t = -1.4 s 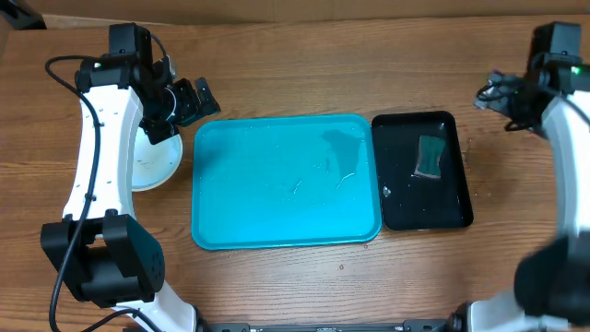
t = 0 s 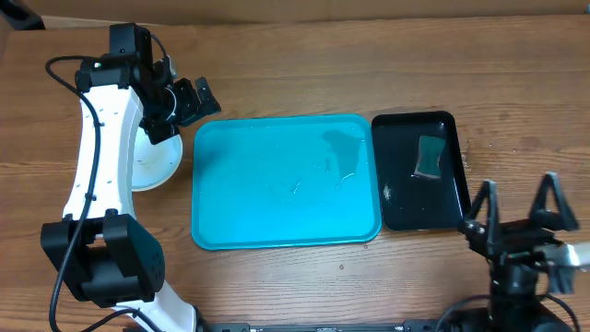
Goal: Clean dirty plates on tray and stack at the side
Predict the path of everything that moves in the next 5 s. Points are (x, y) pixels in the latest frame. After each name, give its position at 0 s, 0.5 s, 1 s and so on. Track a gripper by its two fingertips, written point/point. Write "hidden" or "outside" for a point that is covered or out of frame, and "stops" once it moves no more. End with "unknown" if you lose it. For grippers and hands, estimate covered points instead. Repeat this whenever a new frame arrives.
robot's left gripper: (180, 130)/(218, 108) (180, 130)/(218, 108) (180, 130)/(218, 108) (180, 130)/(218, 109) (180, 130)/(218, 108) (168, 113)/(214, 93) (131, 192)/(187, 176) (120, 185)/(179, 186) (152, 183)/(201, 182) (162, 198)/(208, 193) (160, 197)/(209, 194)
robot's right gripper: (487, 179)/(543, 173) (443, 180)/(490, 181) (431, 188)/(481, 184) stops

